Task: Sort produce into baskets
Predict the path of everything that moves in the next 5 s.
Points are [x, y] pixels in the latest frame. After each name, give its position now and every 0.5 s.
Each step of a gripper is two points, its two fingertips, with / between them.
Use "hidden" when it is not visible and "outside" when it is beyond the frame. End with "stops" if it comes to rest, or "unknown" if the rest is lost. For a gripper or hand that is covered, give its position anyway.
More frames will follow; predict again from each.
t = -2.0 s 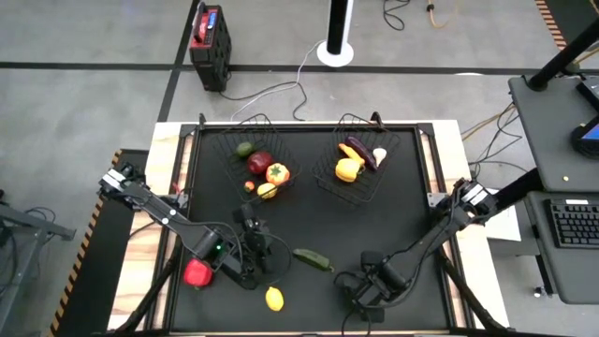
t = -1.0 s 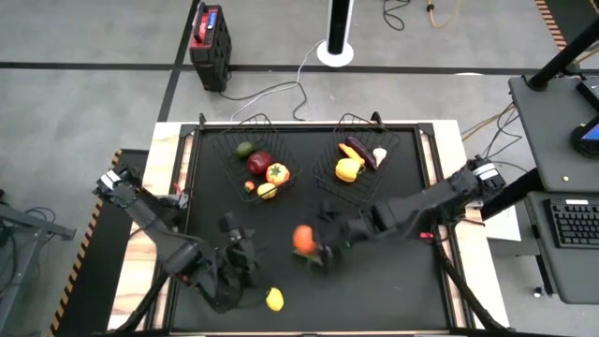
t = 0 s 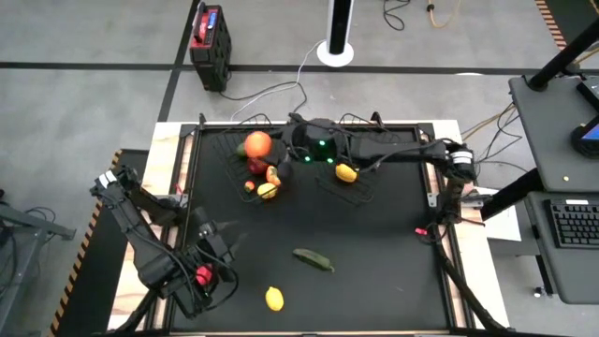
orange: [258, 145] [249, 147] [246, 152] [252, 161] [257, 169] [256, 172] [254, 179] stops
left gripper: [248, 233]/[236, 222] [239, 223]/[230, 210] [233, 215]/[226, 202] [232, 213]/[225, 199] [230, 210]/[224, 197] [231, 210]/[224, 197] [232, 218]/[223, 203] [236, 245]/[221, 227] [246, 269]/[225, 252] [269, 297]/[250, 274] [271, 305]/[268, 274]
right gripper: [263, 157]/[268, 135] [251, 158]/[254, 138] [246, 163]/[249, 143] [252, 172]/[254, 151] [257, 179]/[259, 158] [258, 180]/[258, 156] [265, 182]/[259, 155] [282, 205]/[279, 179] [302, 220]/[301, 200] [330, 242]/[332, 216] [326, 262]/[332, 234]

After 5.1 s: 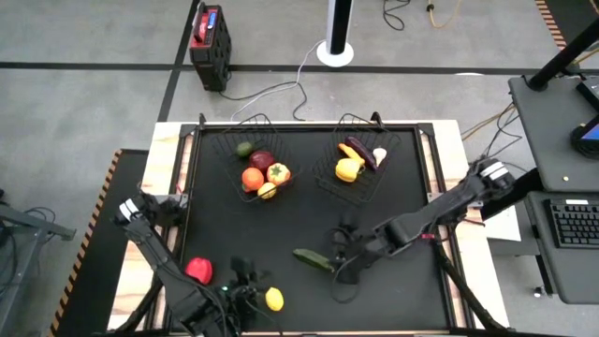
green cucumber: [314, 259] [314, 259] [313, 260] [313, 261] [311, 254] [326, 190] [349, 168] [347, 174] [346, 177] [347, 181] [347, 185]
left gripper: [271, 305]/[271, 273] [268, 302]/[270, 273] [266, 289]/[267, 265] [264, 281]/[265, 261] [267, 263]/[260, 247] [268, 249]/[262, 235] [270, 243]/[265, 229] stops
right gripper: [324, 265]/[330, 238] [316, 268]/[323, 244] [314, 268]/[319, 252] [314, 267]/[317, 255] [315, 260]/[317, 248] [330, 198]/[333, 186] [348, 174]/[353, 162] [347, 181]/[352, 169] [345, 183]/[351, 171] [346, 187]/[352, 175] [345, 189]/[353, 172]

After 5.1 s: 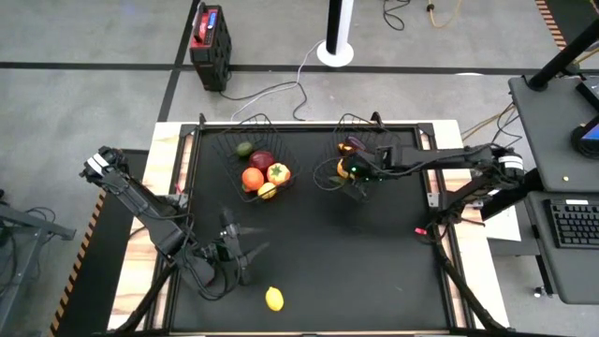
yellow lemon: [274, 299] [274, 299] [274, 299] [274, 299] [274, 299] hidden hidden hidden [275, 285] [268, 257] [257, 211]
left gripper: [270, 243]/[265, 229] [261, 274]/[259, 253] [267, 287]/[266, 263] [272, 300]/[272, 274] [277, 310]/[277, 283] [274, 308]/[277, 286] [272, 305]/[277, 287] [272, 300]/[278, 283] [272, 295]/[279, 279] [266, 265]/[272, 250] [255, 219]/[261, 204]
right gripper: [344, 189]/[353, 170] [348, 191]/[353, 168] [349, 195]/[354, 172] [350, 199]/[355, 175] stops

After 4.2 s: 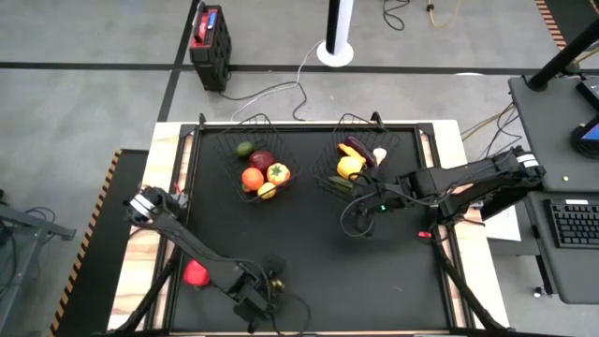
yellow lemon: [275, 285] [264, 239] [252, 193] [243, 156] hidden [240, 167] stops
left gripper: [272, 293]/[279, 277] [262, 247]/[268, 231] [251, 201]/[256, 185] [242, 164]/[247, 149] [241, 171]/[249, 149] [238, 194]/[247, 171] [225, 252]/[234, 227] [209, 286]/[215, 258] [203, 290]/[208, 261] [200, 288]/[205, 261] [198, 286]/[203, 261]

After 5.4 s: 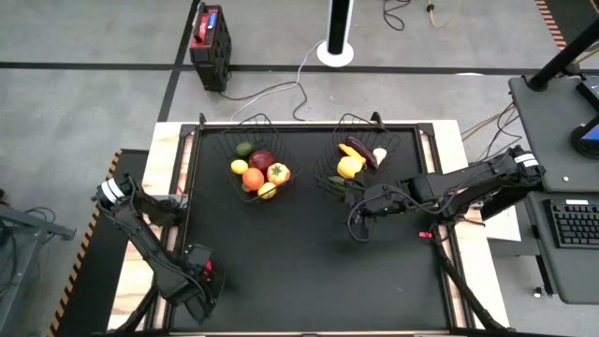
red bell pepper: [198, 272] [223, 272] [257, 262] [291, 251] [303, 243] [300, 236] [301, 232] [305, 232] [308, 235] [308, 235] [314, 224]
left gripper: [198, 285]/[203, 261] [225, 284]/[222, 260] [256, 274]/[254, 250] [287, 263]/[287, 240] [297, 254]/[297, 232] [295, 247]/[293, 227] [296, 242]/[294, 223] [300, 243]/[298, 223] stops
right gripper: [340, 204]/[345, 181] [340, 205]/[345, 182] [339, 222]/[346, 196] [338, 239]/[346, 211] [338, 247]/[346, 220] [337, 248]/[344, 222] [327, 246]/[335, 217] [314, 249]/[320, 218] [311, 251]/[315, 220] [311, 250]/[314, 222] [317, 239]/[321, 211]

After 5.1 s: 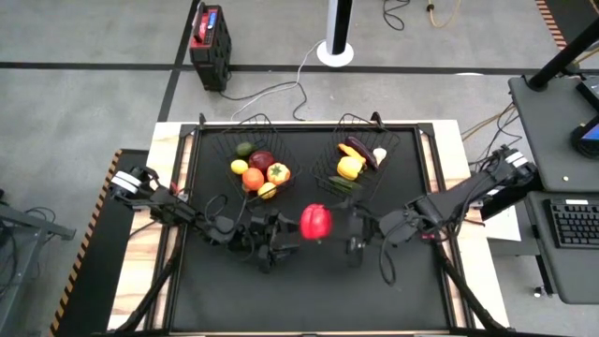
red bell pepper: [315, 222] [343, 168] [355, 169] [365, 171] stops
left gripper: [300, 247]/[299, 226] [301, 249]/[299, 226] [300, 246]/[298, 222] [299, 244]/[298, 220] [299, 245]/[298, 220] [299, 245]/[298, 220] [299, 242]/[297, 215] [298, 219]/[292, 192] [281, 187]/[271, 162] [245, 175]/[237, 152] [229, 177]/[223, 157]
right gripper: [318, 237]/[323, 208] [342, 181]/[347, 155] [352, 181]/[360, 158] [360, 181]/[370, 160] [359, 181]/[370, 162] [357, 182]/[370, 162] [345, 176]/[360, 154] [329, 173]/[346, 150] [337, 188]/[353, 164] [360, 200]/[362, 174] [381, 199]/[384, 174]

